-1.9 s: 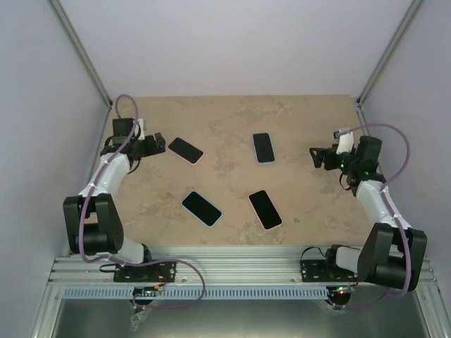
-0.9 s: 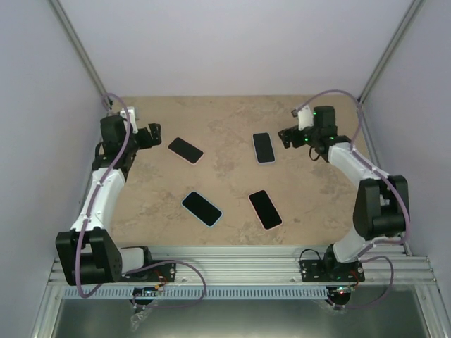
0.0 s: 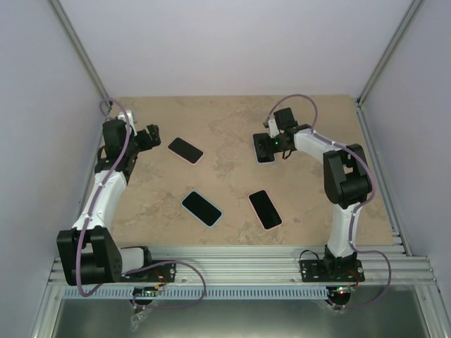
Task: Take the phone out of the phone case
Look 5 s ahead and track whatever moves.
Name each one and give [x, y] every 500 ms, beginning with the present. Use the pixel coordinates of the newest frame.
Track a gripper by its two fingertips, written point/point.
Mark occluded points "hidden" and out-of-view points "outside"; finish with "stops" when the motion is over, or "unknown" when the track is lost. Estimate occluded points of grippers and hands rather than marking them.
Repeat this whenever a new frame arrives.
black smartphone: [264, 148] [264, 148] [264, 148] [265, 148] [265, 141] [259, 136] [243, 137] [227, 138] [221, 139] [221, 137] [224, 145]
lavender phone case: [264, 148] [264, 148] [264, 148] [265, 148] [265, 141] [259, 136] [243, 137] [227, 138] [221, 139] [221, 137] [224, 145]
robot's left gripper: [133, 134]/[158, 127] [132, 134]/[157, 128] [132, 134]/[156, 128] [134, 135]/[158, 129] [147, 138]/[170, 136] [160, 136]/[179, 135] [185, 141]/[194, 136] [204, 141]/[210, 134] [212, 139]/[213, 137] stops
robot's right gripper: [257, 150]/[278, 145] [254, 155]/[275, 149] [253, 156]/[274, 151] [254, 155]/[273, 150] [258, 150]/[277, 142] [254, 145]/[271, 137] [241, 150]/[257, 140] [226, 153]/[241, 140] [221, 157]/[236, 141] [220, 155]/[237, 135] [235, 149]/[248, 128]

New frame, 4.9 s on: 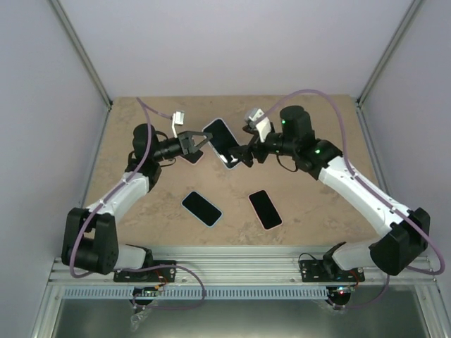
black smartphone: [223, 143] [226, 153] [229, 160] [231, 163] [233, 167] [234, 176] [234, 187] [234, 186] [234, 170] [226, 117] [224, 109]
lavender phone case: [223, 143] [226, 153] [229, 160] [231, 163] [233, 167] [234, 175] [234, 186] [234, 185] [234, 170] [226, 117] [224, 109]
robot's left gripper: [211, 136]/[212, 135] [212, 141]/[212, 142] [219, 152]/[219, 154] [221, 152]/[221, 154] [220, 148]/[221, 158] [213, 153]/[214, 172] [219, 169]/[218, 182] [224, 177]/[224, 180] [218, 156]/[219, 158] [201, 109]/[202, 110] [192, 99]/[192, 98]
robot's right gripper: [229, 151]/[244, 129] [245, 168]/[248, 145] [243, 176]/[241, 163] [238, 171]/[237, 162] [240, 166]/[240, 163] [240, 183]/[240, 180] [239, 190]/[239, 187] [240, 192]/[240, 189] [250, 161]/[255, 139] [265, 133]/[272, 120] [261, 109]/[263, 110]

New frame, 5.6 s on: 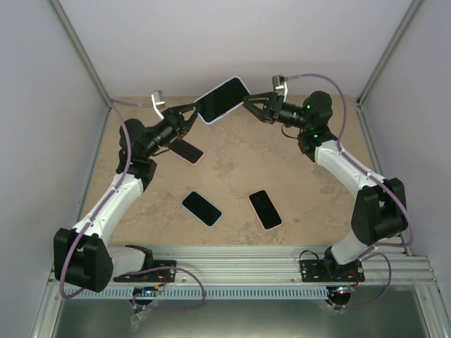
black smartphone: [222, 100] [226, 103] [236, 111] [238, 137] [235, 160] [233, 171] [231, 174] [233, 164] [233, 153] [236, 147] [244, 135]
lavender phone case: [222, 100] [226, 103] [236, 111] [238, 137] [235, 160] [233, 171] [231, 174] [233, 164] [233, 153] [236, 147] [244, 135]
robot's left gripper: [200, 106]/[200, 104] [204, 109]/[205, 108] [208, 122]/[212, 123] [215, 135]/[217, 148] [229, 158]/[229, 169] [214, 153]/[215, 165] [228, 163]/[228, 174] [231, 169]/[231, 171] [229, 143]/[230, 145] [229, 139]/[230, 141] [230, 140]/[230, 147]
robot's right gripper: [244, 99]/[244, 104] [244, 99]/[244, 100] [254, 103]/[254, 103] [256, 129]/[256, 127] [246, 153]/[246, 150] [244, 161]/[244, 159] [242, 167]/[242, 164] [241, 166]/[239, 157] [242, 156]/[240, 148] [237, 149]/[237, 148] [247, 131]/[247, 130]

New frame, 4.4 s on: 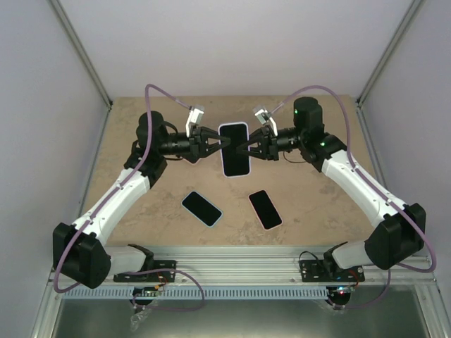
black smartphone: [235, 149] [243, 135] [247, 131] [251, 126] stops
lavender phone case: [235, 149] [243, 135] [247, 131] [251, 126] stops
robot's left gripper: [229, 139]/[230, 140] [229, 139]/[230, 146] [230, 147]/[229, 153] [233, 146]/[233, 152] [233, 144]/[234, 149] stops
robot's right gripper: [237, 150]/[237, 148] [245, 136]/[245, 135] [252, 126]/[251, 125] [254, 127]/[253, 126] [255, 126]/[254, 125] stops

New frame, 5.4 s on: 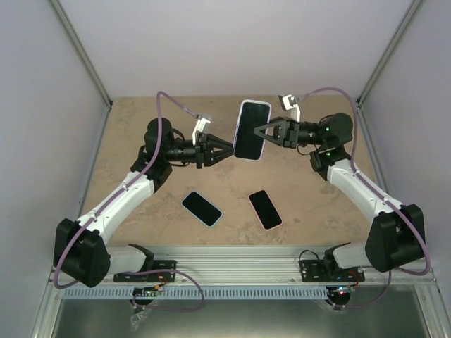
black smartphone: [252, 130] [247, 137] [244, 138] [241, 139] [242, 136] [236, 132] [227, 130] stops
lavender phone case: [252, 130] [247, 137] [244, 138] [241, 139] [242, 136] [236, 133] [227, 131] stops
robot's left gripper: [234, 147]/[234, 150] [234, 148]/[234, 152] [233, 150]/[232, 153] [233, 152]/[232, 153] [233, 149]/[233, 149] [226, 142]/[227, 142] [220, 141]/[222, 141] stops
robot's right gripper: [254, 131]/[253, 130] [249, 138]/[248, 137] [245, 141]/[244, 140] [243, 141]/[242, 140] [247, 136]/[249, 133] [253, 122]/[268, 110] [236, 136]/[254, 114] [223, 146]/[234, 127] [219, 148]/[227, 132] stops

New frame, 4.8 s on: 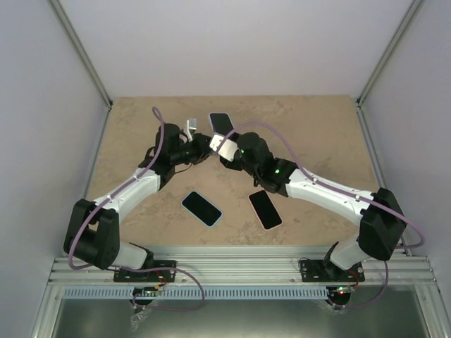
black smartphone: [224, 131] [225, 131] [224, 130] [222, 131] [224, 130] [226, 128] [227, 126] [229, 120] [240, 106] [260, 108] [262, 123]
lavender phone case: [224, 132] [225, 132] [224, 132] [222, 133] [222, 133] [224, 132] [225, 132] [225, 132] [224, 129] [230, 125] [233, 126]
robot's left gripper: [220, 143]/[221, 142] [221, 143]/[222, 141] [220, 141]/[221, 140] [219, 141]/[220, 140] [219, 142]/[220, 141] [222, 140]/[222, 139] [223, 140]/[224, 139] [224, 141]/[225, 140] [219, 143]/[220, 142] [226, 131]/[228, 130] [229, 139]/[231, 138]
robot's right gripper: [221, 147]/[228, 133] [224, 145]/[227, 138] [225, 141]/[226, 138] [224, 139]/[225, 136] [227, 135]/[228, 132] [228, 135]/[230, 130] [231, 130]/[232, 128] [234, 129]/[235, 127] [244, 109]/[246, 106] [269, 115]/[270, 113] [264, 128]/[265, 126]

